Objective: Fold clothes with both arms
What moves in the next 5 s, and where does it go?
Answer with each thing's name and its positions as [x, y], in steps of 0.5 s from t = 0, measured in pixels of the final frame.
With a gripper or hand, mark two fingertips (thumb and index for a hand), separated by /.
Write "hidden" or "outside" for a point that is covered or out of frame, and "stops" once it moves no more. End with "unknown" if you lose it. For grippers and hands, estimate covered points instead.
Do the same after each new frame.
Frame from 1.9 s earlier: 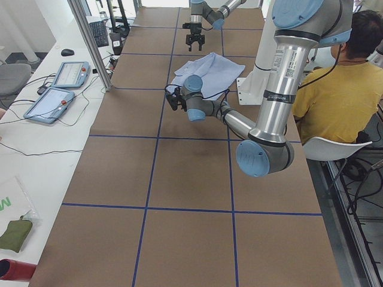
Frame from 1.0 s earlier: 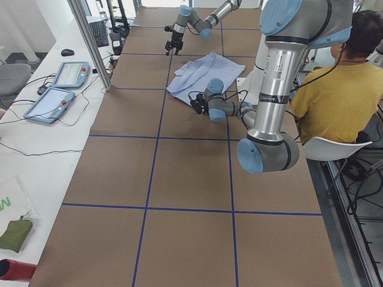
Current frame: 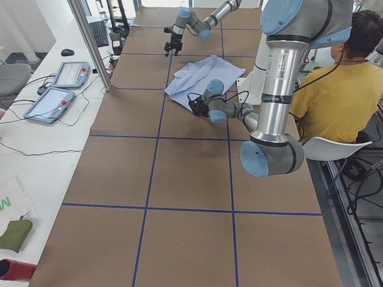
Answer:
light blue shirt: [205, 81] [194, 84] [183, 87] [182, 88] stops
robot's left gripper: [199, 113]/[199, 113] [165, 108]/[165, 108] [140, 101]/[140, 101] [141, 101]/[139, 94] [148, 110]/[147, 96] [149, 115]/[149, 101] stops
robot's right gripper: [167, 57]/[175, 56] [167, 57]/[175, 57] [166, 58]/[175, 57] [166, 61]/[174, 61] [170, 70]/[177, 67] [190, 78]/[191, 70] [204, 81]/[201, 71] [205, 81]/[201, 71] [200, 73]/[196, 62] [198, 66]/[194, 56] [189, 71]/[185, 60]

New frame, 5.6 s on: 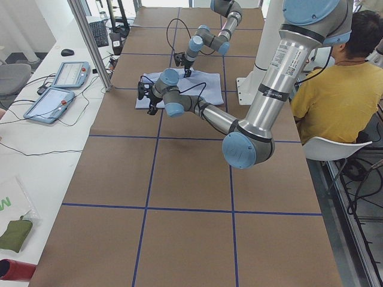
robot's left gripper: [148, 113]/[148, 98] [149, 110]/[149, 96] [150, 109]/[150, 94] [155, 110]/[154, 95] [157, 107]/[157, 92] [157, 105]/[157, 90] [159, 102]/[159, 86] [159, 103]/[159, 88] [160, 107]/[160, 92] [159, 112]/[159, 97] [159, 112]/[159, 98]
robot's right gripper: [185, 77]/[182, 66] [183, 66]/[180, 56] [182, 63]/[178, 53] [176, 70]/[173, 60] [168, 74]/[166, 64] [165, 70]/[163, 61] [173, 68]/[174, 61] [190, 69]/[195, 64] [200, 69]/[208, 67] [203, 70]/[212, 69] [207, 71]/[216, 71]

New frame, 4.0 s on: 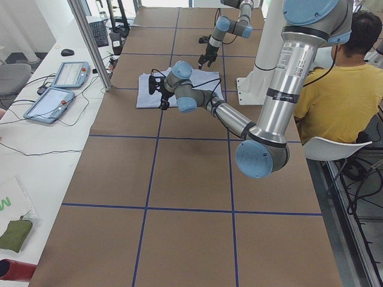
robot's left gripper: [160, 107]/[160, 92] [159, 112]/[159, 97] [159, 112]/[159, 98] [159, 111]/[159, 97] [160, 111]/[159, 96] [160, 111]/[159, 96] [160, 111]/[159, 96] [172, 103]/[170, 88] [202, 97]/[197, 83] [221, 102]/[214, 90] [228, 105]/[222, 95]
robot's right gripper: [200, 69]/[208, 67] [203, 70]/[212, 69] [207, 71]/[216, 71] [209, 72]/[217, 72] [210, 73]/[218, 73] [212, 74]/[217, 74] [214, 74]/[215, 74] [217, 73]/[218, 73] stops

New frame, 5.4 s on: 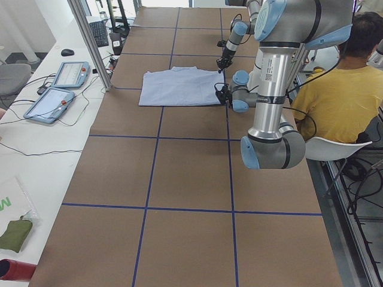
light blue shirt: [182, 87] [182, 87] [182, 87] [182, 87] [182, 87] [182, 87] [182, 86] [182, 86] [178, 86] [174, 87] [172, 87]
robot's left gripper: [229, 106]/[224, 97] [229, 106]/[224, 98] [227, 104]/[222, 96] [226, 103]/[223, 97] [227, 104]/[223, 98] [226, 103]/[224, 101] [224, 98]/[224, 98] [227, 83]/[227, 83] [208, 74]/[208, 74] [180, 77]/[180, 77] [162, 86]/[162, 86]
robot's right gripper: [219, 73]/[220, 73] [219, 73]/[220, 73] [219, 73]/[220, 73] [219, 73]/[219, 73] [219, 73]/[220, 73] [219, 73]/[220, 73] [219, 72]/[220, 72] [221, 61]/[221, 61] [203, 55]/[204, 55] [179, 56]/[179, 56] [163, 62]/[163, 62]

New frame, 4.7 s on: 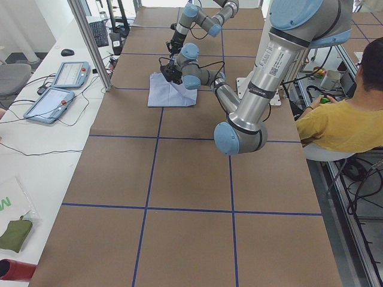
person's hand: [323, 99]/[321, 95] [320, 99]/[318, 95] [318, 100]/[316, 95] [317, 100]/[314, 95] [317, 100]/[313, 96] [317, 100]/[313, 96] outside outside outside [318, 101]/[315, 98] [317, 103]/[314, 99]
robot's left gripper: [170, 81]/[170, 81] [158, 90]/[158, 90] [154, 95]/[154, 95] [148, 102]/[146, 93] [145, 110]/[144, 98] [144, 122]/[148, 109] [134, 143]/[144, 129] [135, 161]/[148, 147] [147, 175]/[159, 159] [153, 171]/[164, 154] [151, 178]/[161, 161]
robot's right gripper: [171, 58]/[171, 58] [159, 65]/[159, 66] [154, 71]/[155, 72] [145, 66]/[153, 68] [141, 54]/[151, 54] [152, 35]/[157, 31] [162, 13]/[164, 8] [171, 4]/outside [175, 2]/outside [180, 3]/outside [179, 3]/outside

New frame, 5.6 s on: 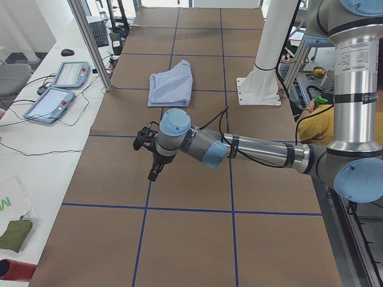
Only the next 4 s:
robot's left gripper: [153, 178]/[163, 160] [155, 179]/[164, 160] [154, 174]/[165, 156] [156, 169]/[167, 151] stops

